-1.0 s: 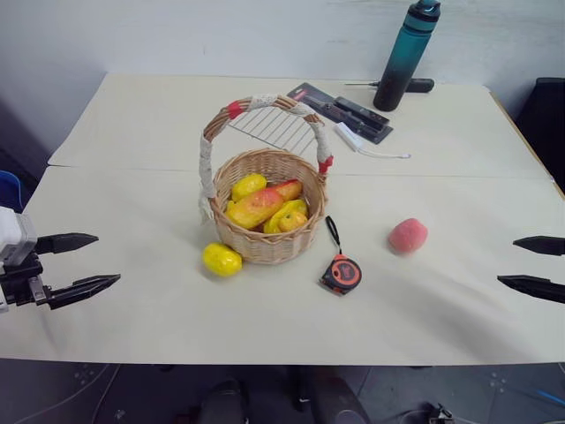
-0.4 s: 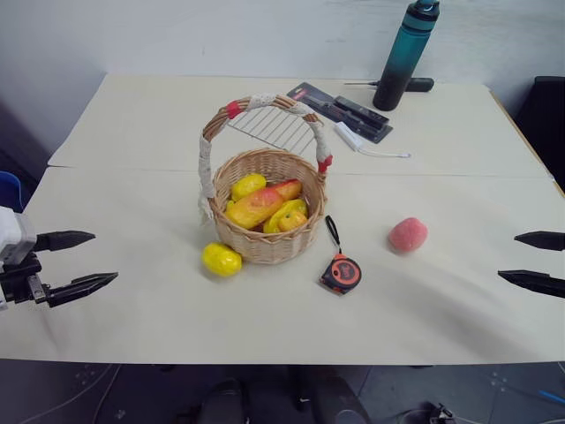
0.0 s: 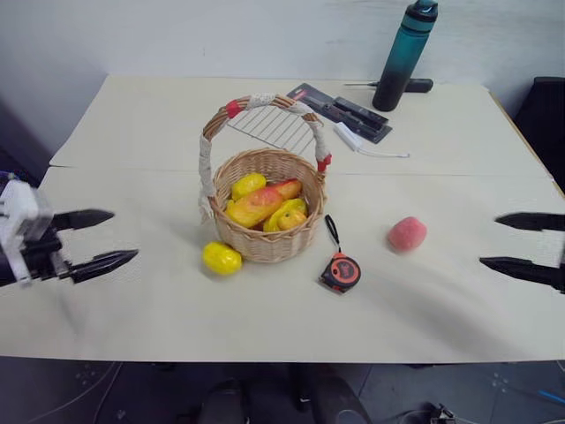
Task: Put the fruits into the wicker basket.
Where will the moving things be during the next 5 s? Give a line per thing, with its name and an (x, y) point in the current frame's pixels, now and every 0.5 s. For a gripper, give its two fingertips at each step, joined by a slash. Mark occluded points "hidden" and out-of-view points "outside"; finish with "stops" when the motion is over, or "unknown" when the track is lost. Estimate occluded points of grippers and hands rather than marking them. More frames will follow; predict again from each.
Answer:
black and orange tape measure: (341, 275) (339, 272) (338, 270) (389, 265) (452, 257) (480, 256) (485, 261) stops
yellow lemon: (222, 259) (222, 259) (220, 256) (220, 256) (220, 256) (221, 256) (225, 255) (225, 258) (224, 261) (224, 241) (252, 201)
left gripper: (115, 215)/(139, 252) (245, 247)/(238, 312) (255, 240)/(247, 303) (264, 233)/(257, 295) (272, 223)/(267, 283) (248, 225)/(253, 276) (186, 241)/(207, 277) (203, 245)/(224, 278) (224, 246)/(237, 278) (225, 225)/(243, 261) (244, 180)/(273, 207)
right gripper: (494, 220)/(478, 259) (353, 243)/(337, 283) (334, 254)/(323, 287) (379, 248)/(370, 274) (436, 243)/(429, 260) (444, 231)/(438, 253) (405, 206)/(401, 248) (388, 199)/(383, 245) (384, 200)/(379, 243) (383, 203)/(377, 246) (379, 205)/(372, 248)

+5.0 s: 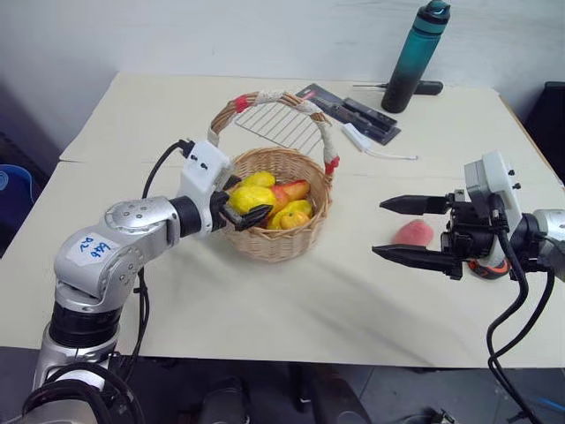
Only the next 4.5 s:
black and orange tape measure: (488, 263) (488, 263) hidden hidden hidden hidden (488, 257) hidden (477, 251) (479, 253)
yellow lemon: (252, 201) (272, 218) (269, 219) (265, 219) (260, 218) (261, 217) (256, 217) (248, 209) (304, 185) (393, 163)
pink peach: (414, 237) (416, 238) (414, 236) (412, 234) (345, 194) (293, 177) (274, 187) (267, 183) (338, 163) (441, 143)
wicker basket: (275, 194) (276, 194) (273, 194) (268, 194) (263, 193) (261, 191) (258, 189) (251, 185) (314, 161) (410, 134)
left gripper: (244, 180)/(273, 207) (236, 201)/(247, 254) (246, 199)/(253, 255) (261, 189)/(269, 246) (240, 179)/(253, 232) (228, 171)/(246, 222) (230, 166)/(249, 218) (236, 161)/(254, 212) (237, 151)/(256, 202) (240, 144)/(260, 193)
right gripper: (379, 205)/(372, 248) (445, 227)/(423, 258) (441, 232)/(419, 249) (410, 224)/(390, 231) (344, 188)/(321, 204) (299, 172)/(273, 189) (306, 167)/(278, 186) (320, 156)/(297, 168) (382, 137)/(370, 145) (485, 108)/(471, 117)

